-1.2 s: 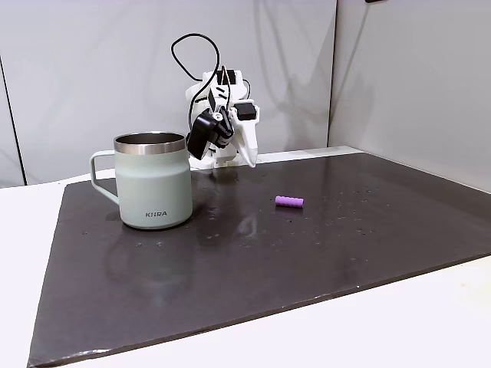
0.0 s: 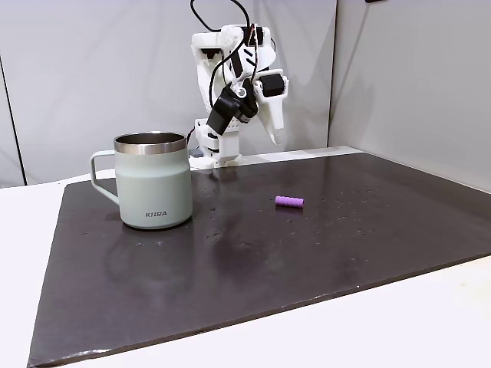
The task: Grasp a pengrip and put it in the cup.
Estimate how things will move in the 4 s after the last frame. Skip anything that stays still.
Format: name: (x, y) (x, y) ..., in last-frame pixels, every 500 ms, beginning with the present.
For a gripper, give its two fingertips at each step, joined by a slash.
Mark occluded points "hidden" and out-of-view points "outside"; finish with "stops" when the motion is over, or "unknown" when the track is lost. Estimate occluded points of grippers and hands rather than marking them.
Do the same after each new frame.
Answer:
purple pen grip: (289, 202) (289, 202) (289, 202) (289, 202) (271, 177) (248, 146) (217, 117) (159, 106) (149, 121)
white robot gripper: (278, 146)/(274, 143) (286, 170)/(283, 162) (291, 192)/(289, 181) (290, 211)/(288, 200) (271, 187)/(270, 179) (248, 153)/(247, 147) (216, 121)/(216, 118) (159, 108)/(161, 105) (146, 112)/(150, 108)

